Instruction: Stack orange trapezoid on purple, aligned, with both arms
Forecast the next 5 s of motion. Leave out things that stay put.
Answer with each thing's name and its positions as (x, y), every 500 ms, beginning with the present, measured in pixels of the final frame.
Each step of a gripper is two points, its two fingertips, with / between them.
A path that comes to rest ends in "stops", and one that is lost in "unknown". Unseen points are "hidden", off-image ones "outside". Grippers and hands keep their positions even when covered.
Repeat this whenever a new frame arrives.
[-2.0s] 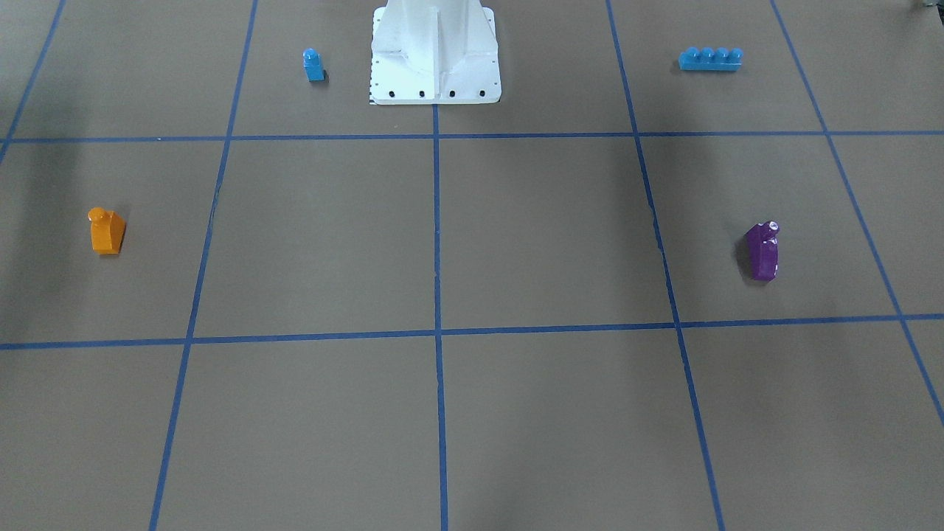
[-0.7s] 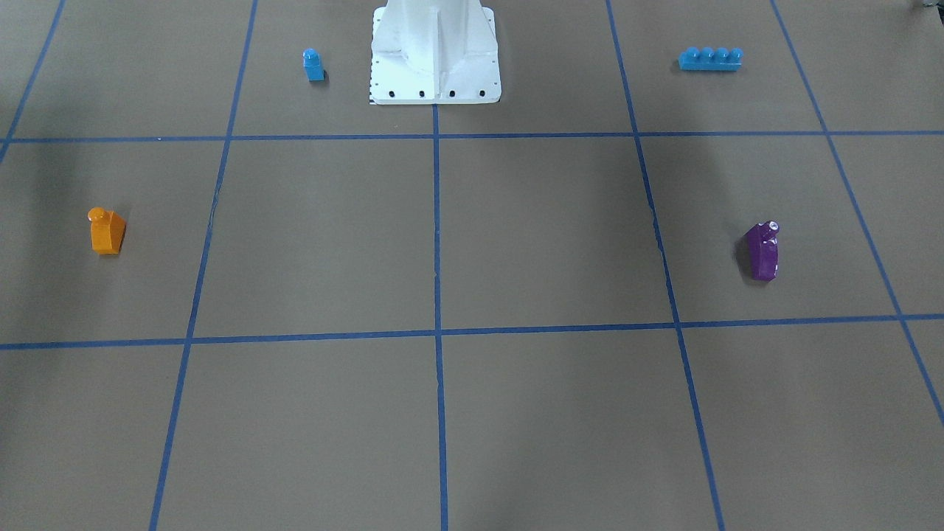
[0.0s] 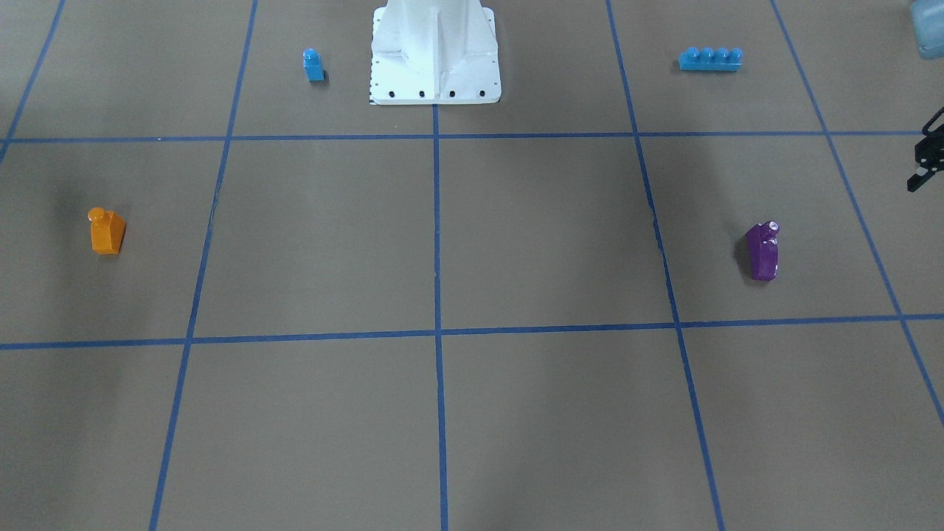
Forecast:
purple trapezoid block: (763, 251) (763, 251) (763, 251) (763, 251) (761, 251) (758, 251) (740, 238) (634, 221) (568, 224) (504, 229) (440, 234)
robot's left gripper: outside/(913, 188) (888, 224)/(832, 208) (815, 249)/(765, 238) (797, 254)/(747, 245) (784, 254)/(748, 248) (768, 250)/(749, 247) (739, 228)/(719, 225) (609, 211)/(590, 210) (502, 224)/(482, 223) (459, 233)/(440, 232) (447, 232)/(428, 231)
robot's right gripper: outside (2, 222)/outside (10, 223)/outside stops

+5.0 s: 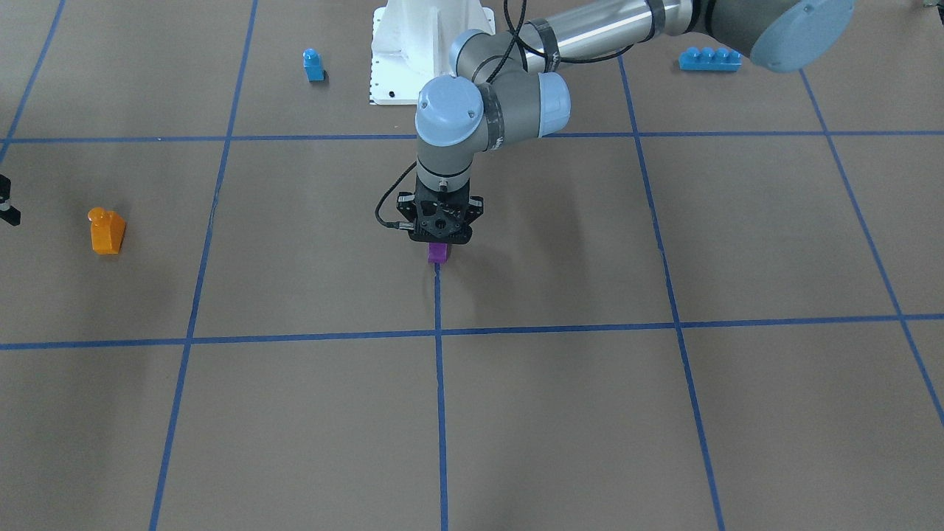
orange trapezoid block: (106, 232) (106, 232) (106, 232) (106, 232) (106, 232) (106, 232) (127, 229) (162, 225) (197, 220) (274, 214) (357, 208)
robot's left gripper: (446, 232)/(428, 231) (452, 231)/(421, 229) (464, 221)/(413, 217) (588, 202)/(536, 189) (733, 197)/(681, 175) (753, 196)/(701, 173) (754, 196)/(702, 173) (758, 191)/(706, 171) (835, 179)/(781, 164) (900, 169)/(843, 151) (903, 168)/(847, 150)
robot's right gripper: (14, 222)/outside (14, 222)/outside (26, 220)/outside (67, 217)/(4, 230) (100, 222)/(43, 226) (114, 229)/(64, 234) (117, 230)/(87, 233) (128, 224)/(108, 227) (201, 219)/(180, 220) (334, 196)/(314, 196) (425, 200)/(405, 198)

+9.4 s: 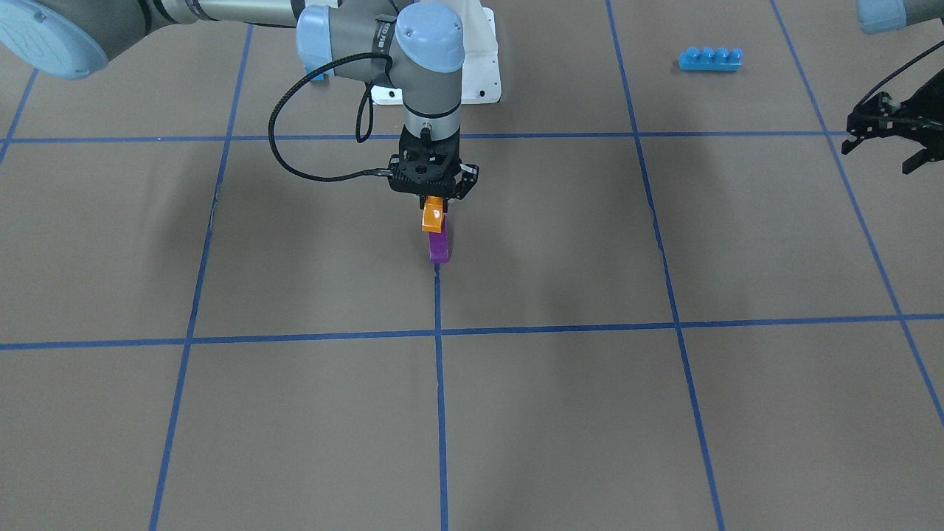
robot's left gripper: (901, 169)/(845, 151) (901, 169)/(845, 151) (901, 169)/(845, 151) (901, 169)/(845, 152) (917, 165)/(861, 150) outside/(928, 145) outside outside outside outside outside
robot's right gripper: (444, 214)/(425, 211) (445, 214)/(426, 211) (444, 215)/(425, 212) (457, 213)/(415, 208) (466, 210)/(413, 204) (416, 223)/(357, 223) (221, 233)/(152, 243) outside outside outside outside

